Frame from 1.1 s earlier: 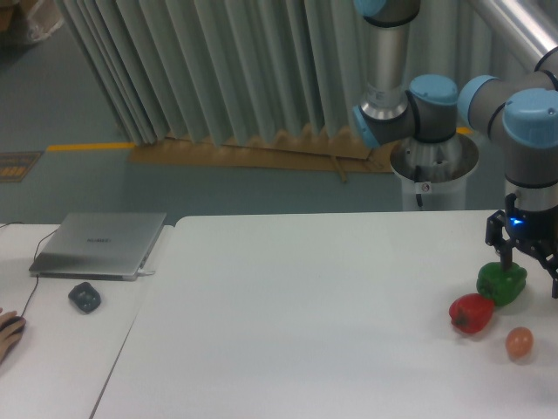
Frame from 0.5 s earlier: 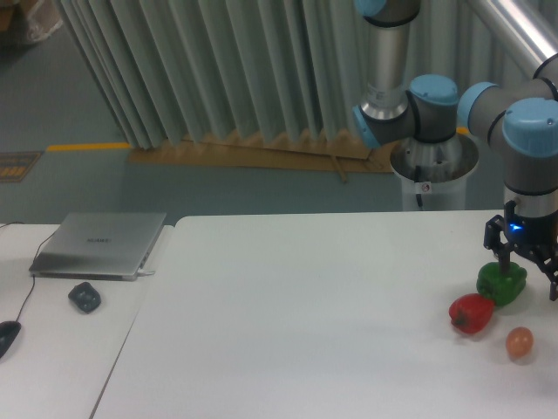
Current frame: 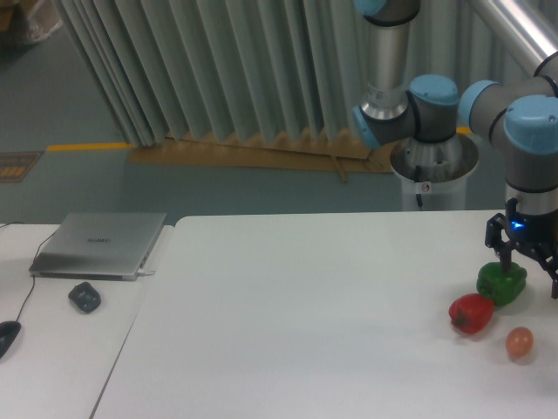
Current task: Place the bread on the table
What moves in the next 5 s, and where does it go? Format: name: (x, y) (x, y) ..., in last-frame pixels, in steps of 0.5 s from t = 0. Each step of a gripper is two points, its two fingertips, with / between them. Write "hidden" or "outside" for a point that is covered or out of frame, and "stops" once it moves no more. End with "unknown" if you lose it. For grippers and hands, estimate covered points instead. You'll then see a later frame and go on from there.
black robot gripper: (506, 271)/(555, 298) (506, 270)/(555, 297) (533, 265)/(556, 292) (554, 262)/(556, 288) outside outside outside outside outside outside outside

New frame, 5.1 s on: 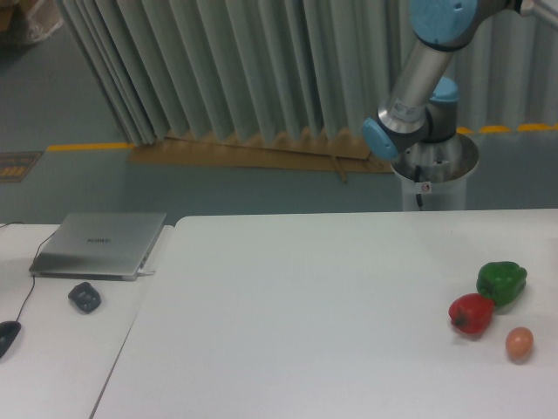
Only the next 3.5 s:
golden bread piece: hidden hidden hidden (548, 325) (553, 358) (556, 383) stops
brown egg: (520, 343) (520, 343) (520, 343) (519, 343) (519, 343) (518, 340) (510, 334) (508, 330)
black robot gripper: outside outside outside (538, 310)/(556, 319) (533, 305)/(556, 322) (523, 300)/(556, 325) (506, 296)/(554, 324) (504, 292)/(554, 320)

